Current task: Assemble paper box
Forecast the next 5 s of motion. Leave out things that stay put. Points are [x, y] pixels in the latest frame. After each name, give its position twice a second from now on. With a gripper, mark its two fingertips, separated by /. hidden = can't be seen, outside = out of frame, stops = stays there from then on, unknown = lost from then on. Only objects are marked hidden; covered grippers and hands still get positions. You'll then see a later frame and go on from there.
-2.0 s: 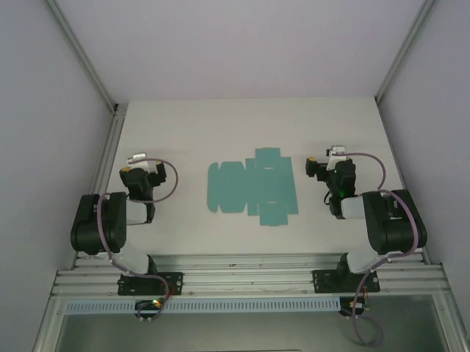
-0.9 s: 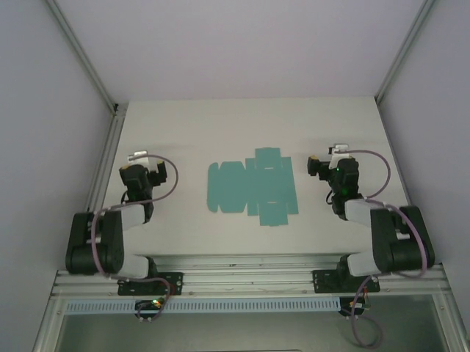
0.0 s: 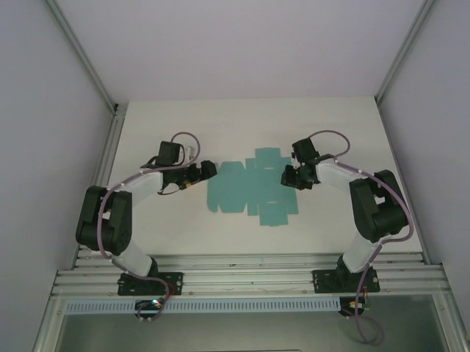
teal paper box blank: [253, 186] [251, 186] [253, 182] [254, 180] [254, 170] [262, 146] [261, 147] [256, 152] [254, 165] [251, 174] [248, 181]
robot's left gripper: [198, 179]/[217, 171] [208, 184]/[223, 175] [215, 172]/[224, 164] [219, 168]/[224, 166] [216, 161]/[216, 161] [211, 149]/[211, 149] [209, 149]/[209, 149] [211, 150]/[211, 150] [215, 161]/[217, 161] [194, 182]/[213, 181] [212, 173]/[222, 177]
robot's right gripper: [286, 181]/[291, 182] [284, 185]/[289, 187] [287, 183]/[291, 185] [283, 184]/[287, 186] [293, 166]/[306, 171] [304, 152]/[313, 157] [306, 151]/[306, 151] [298, 145]/[298, 145] [293, 142]/[293, 142] [271, 164]/[271, 164] [265, 160]/[265, 160]

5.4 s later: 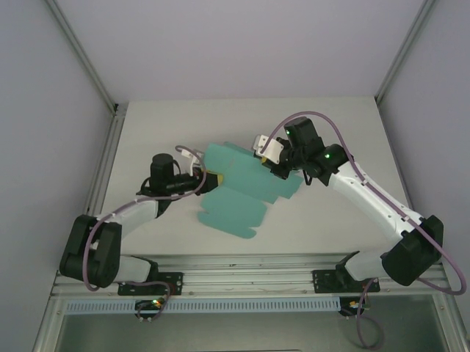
teal paper box blank: [245, 187] [242, 191] [238, 196] [240, 200] [242, 201] [242, 201] [241, 201] [237, 202] [236, 199] [239, 194] [241, 190]
robot's left gripper: [220, 173]/[224, 176] [222, 175]/[223, 175] [219, 179]/[220, 179] [201, 189]/[211, 185] [189, 166]/[201, 161] [214, 165]/[222, 161] [224, 172]/[231, 169] [234, 164]/[238, 160] [222, 170]/[226, 162] [197, 177]/[207, 172] [217, 174]/[223, 174]
robot's right gripper: [264, 158]/[264, 157] [258, 167]/[258, 167] [246, 173]/[246, 173] [246, 171]/[246, 171] [246, 170]/[246, 170] [246, 170]/[246, 170] [246, 171]/[246, 170] [251, 169]/[251, 169] [252, 165]/[252, 165] [258, 159]/[258, 159] [258, 161]/[258, 160]

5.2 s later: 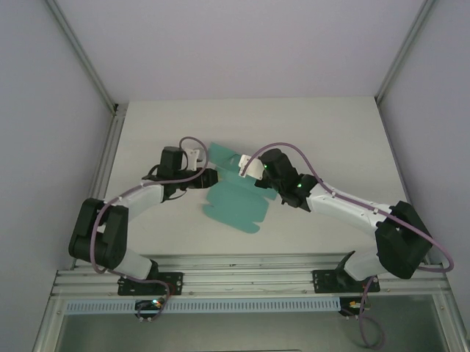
robot's left gripper: [213, 175]/[220, 175] [214, 176]/[220, 177] [219, 170]/[225, 172] [228, 174]/[228, 174] [235, 178]/[236, 179] [237, 171]/[239, 172] [235, 173]/[244, 179] [234, 177]/[238, 179] [243, 180]/[249, 183] [239, 178]/[250, 183] [213, 178]/[223, 181]
robot's right gripper: [258, 160]/[258, 160] [258, 161]/[258, 161] [257, 160]/[257, 160] [257, 159]/[257, 159] [260, 162]/[260, 162] [266, 163]/[266, 163] stops

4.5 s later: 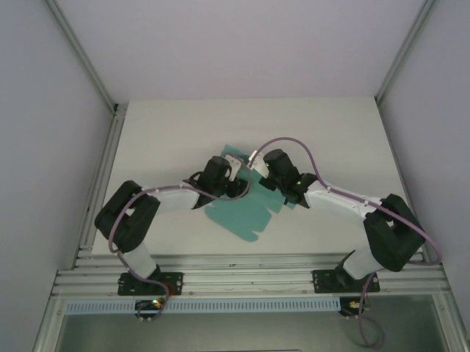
teal paper box blank: [248, 193] [247, 191] [241, 187] [241, 191] [241, 188] [240, 186] [240, 186] [245, 186] stops
robot's left gripper: [239, 178]/[250, 183] [213, 178]/[223, 180] [224, 203]/[225, 203] [225, 203]/[225, 203] [208, 188]/[216, 188] [173, 166]/[185, 159] [196, 153]/[201, 151] [216, 171]/[220, 172] [220, 176]/[226, 178] [222, 184]/[228, 187] [205, 167]/[218, 171]
robot's right gripper: [266, 165]/[267, 165] [267, 162]/[267, 161] [253, 159]/[253, 159] [242, 174]/[242, 173] [244, 165]/[244, 165] [243, 163]/[243, 163] [244, 162]/[244, 162] [244, 161]/[244, 161] [246, 161]/[246, 161] [249, 161]/[249, 161] [250, 161]/[250, 161]

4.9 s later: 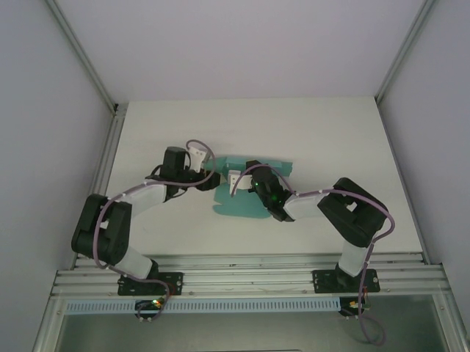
robot's left gripper: [212, 172]/[222, 176] [199, 148]/[209, 152] [215, 161]/[217, 163] [217, 163]/[217, 163] [213, 163]/[213, 163] [212, 162]/[215, 162] [172, 162]/[193, 156] [188, 159]/[199, 156] [215, 172]/[223, 172] [221, 176]/[229, 178] [222, 178]/[230, 182]
robot's right gripper: [250, 161]/[250, 161] [250, 161]/[250, 161] [250, 161]/[250, 161] [252, 164]/[252, 160] [262, 160]/[262, 160] [260, 161]/[260, 161] [261, 161]/[261, 161] [261, 162]/[261, 162] [261, 162]/[261, 162] [262, 163]/[262, 163] [262, 168]/[262, 168]

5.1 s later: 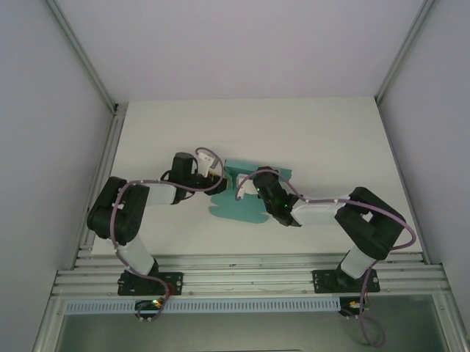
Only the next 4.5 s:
teal paper box blank: [247, 191] [249, 192] [252, 193] [253, 193] [253, 193] [254, 193] [254, 193] [255, 193] stops
robot's left gripper: [222, 176]/[230, 180] [215, 173]/[222, 176] [223, 176]/[229, 180] [226, 177]/[237, 186] [201, 166]/[222, 173] [203, 164]/[216, 166] [225, 179]/[233, 183] [227, 174]/[238, 181] [236, 167]/[246, 176] [243, 166]/[251, 177]
robot's right gripper: [263, 168]/[263, 168] [267, 170]/[267, 170] [268, 169]/[268, 169] [269, 169]/[269, 169] [270, 169]/[270, 169] [271, 169]/[271, 169] [271, 169]/[271, 169] [271, 169]/[271, 169] [276, 168]/[276, 168] [279, 168]/[279, 168]

